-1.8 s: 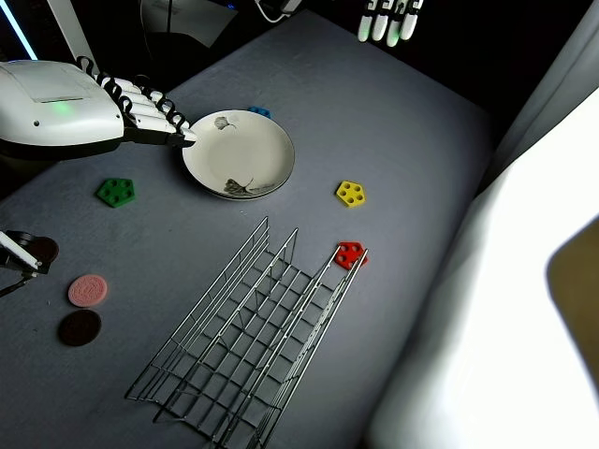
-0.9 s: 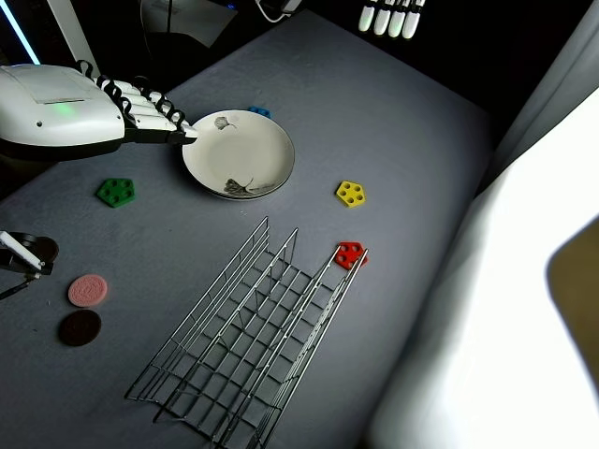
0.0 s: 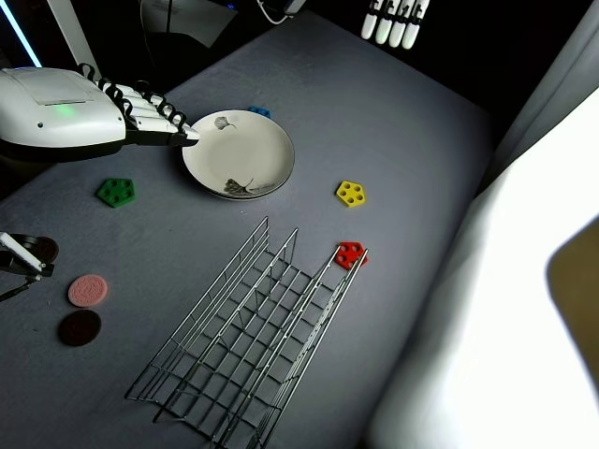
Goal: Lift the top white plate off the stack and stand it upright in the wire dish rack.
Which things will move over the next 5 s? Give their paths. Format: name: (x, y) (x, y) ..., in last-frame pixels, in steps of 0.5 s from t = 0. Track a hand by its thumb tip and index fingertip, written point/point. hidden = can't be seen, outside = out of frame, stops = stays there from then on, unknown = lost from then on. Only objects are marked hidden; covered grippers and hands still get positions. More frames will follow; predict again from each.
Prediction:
left robot hand: (114, 138)/(179, 120) (119, 142)/(185, 124) (122, 150)/(187, 131) (124, 152)/(190, 133) (126, 155)/(193, 134) (127, 157)/(195, 135) (127, 157)/(195, 133) (127, 158)/(195, 137) (128, 158)/(197, 136) (129, 157)/(199, 134) (129, 153)/(201, 129)
right robot hand: (348, 0)/(366, 37) (325, 0)/(340, 57) (280, 9)/(289, 71) (270, 22)/(275, 85) (260, 35)/(261, 98) (252, 47)/(250, 111) (251, 57)/(248, 121) (250, 65)/(249, 129) (248, 68)/(247, 131) (246, 71)/(245, 133) (245, 74)/(243, 135)

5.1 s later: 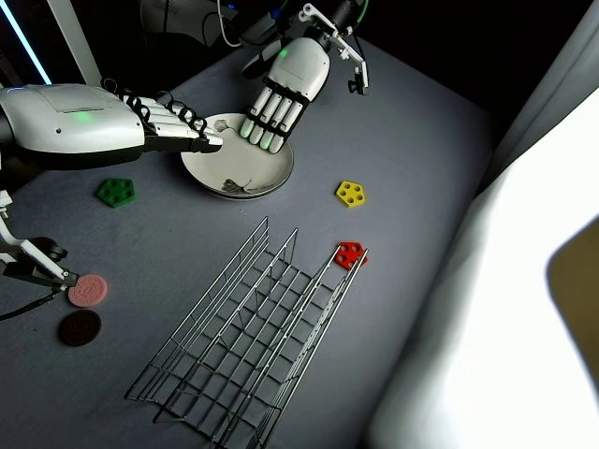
white plate with leaf pattern: (236, 154) (223, 157) (211, 160) (209, 161) (210, 161) (212, 161) (212, 161) (212, 161) (212, 160) (216, 160) (219, 159)
left robot hand: (128, 150)/(201, 125) (127, 149)/(202, 124) (129, 151)/(205, 125) (127, 185)/(211, 133) (121, 199)/(209, 143) (127, 199)/(212, 146) (147, 198)/(222, 149) (165, 198)/(227, 156) (174, 196)/(224, 163) (175, 189)/(219, 160) (174, 180)/(214, 155)
right robot hand: (244, 75)/(243, 136) (230, 84)/(230, 147) (218, 96)/(216, 159) (217, 99)/(215, 162) (216, 100)/(215, 162) (217, 100)/(215, 161) (218, 100)/(217, 160) (219, 101)/(218, 160) (219, 101)/(218, 160) (225, 101)/(228, 162) (233, 100)/(241, 165)

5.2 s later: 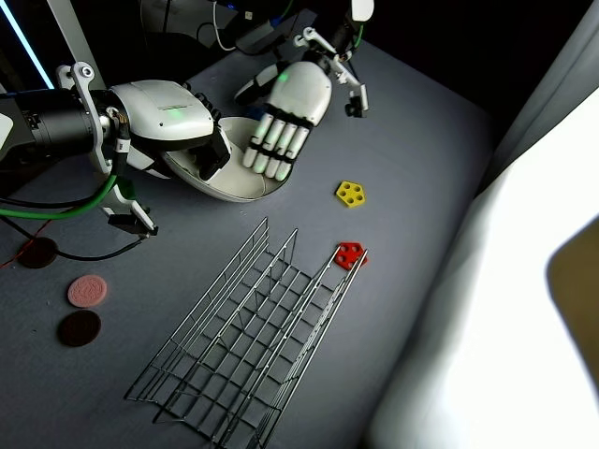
white plate with leaf pattern: (221, 159) (218, 144) (215, 129) (223, 122) (233, 116) (246, 112) (263, 111) (274, 131) (284, 163) (288, 185) (291, 200)
left robot hand: (173, 177)/(212, 152) (181, 156)/(219, 130) (189, 136)/(226, 107) (199, 122)/(236, 95) (209, 109)/(246, 87) (221, 96)/(259, 76) (234, 85)/(276, 61) (244, 100)/(286, 78) (256, 127)/(300, 111) (264, 146)/(312, 136) (267, 162)/(319, 157)
right robot hand: (236, 100)/(246, 166) (265, 84)/(284, 145) (295, 68)/(323, 125) (316, 61)/(345, 113) (335, 56)/(363, 105) (347, 52)/(374, 98) (348, 49)/(375, 94) (346, 48)/(372, 93) stops

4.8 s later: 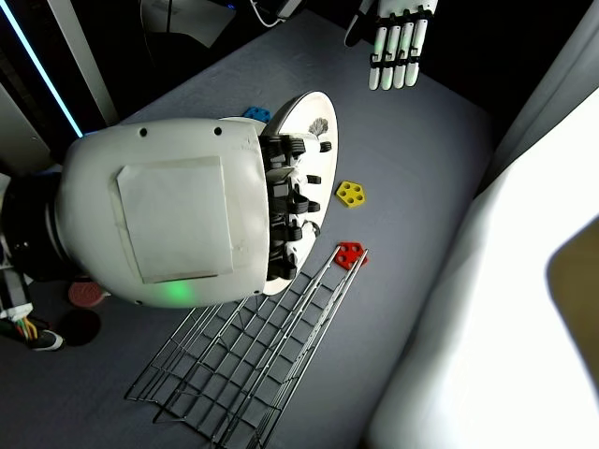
white plate with leaf pattern: (291, 193) (290, 210) (288, 227) (287, 244) (286, 260) (285, 277) (283, 286) (282, 294) stops
left robot hand: (268, 155)/(318, 148) (265, 173)/(319, 171) (263, 191)/(320, 193) (261, 209)/(321, 215) (262, 226)/(318, 235) (262, 242)/(316, 254) (264, 254)/(315, 266) (265, 263)/(313, 276) (263, 261)/(311, 279) (262, 260)/(309, 282) (262, 258)/(306, 281)
right robot hand: (347, 45)/(373, 89) (347, 46)/(372, 89) (346, 46)/(371, 90) (345, 47)/(369, 90) (343, 48)/(367, 91) (342, 49)/(365, 92) (337, 49)/(362, 92) (334, 49)/(361, 92) (335, 47)/(362, 88) (335, 45)/(364, 85) (336, 43)/(365, 82)

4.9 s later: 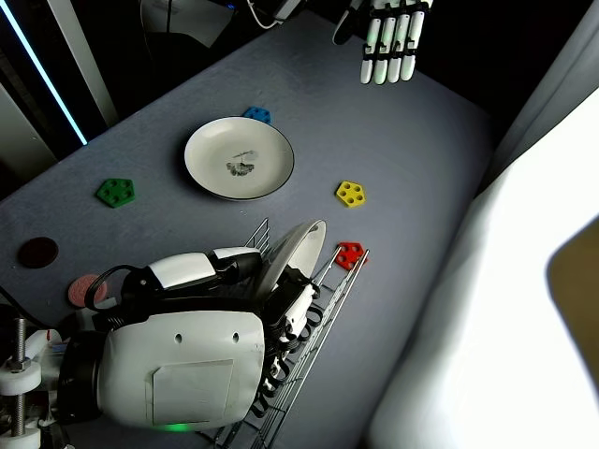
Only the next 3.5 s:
left robot hand: (261, 259)/(307, 284) (265, 255)/(303, 267) (262, 238)/(349, 276) (263, 215)/(368, 261) (263, 192)/(387, 246) (264, 169)/(406, 231) (249, 135)/(363, 156) (234, 101)/(319, 80)
right robot hand: (336, 43)/(365, 82) (337, 42)/(367, 82) (336, 42)/(365, 81) (337, 41)/(367, 80) (338, 40)/(369, 78) (340, 38)/(371, 76) stops

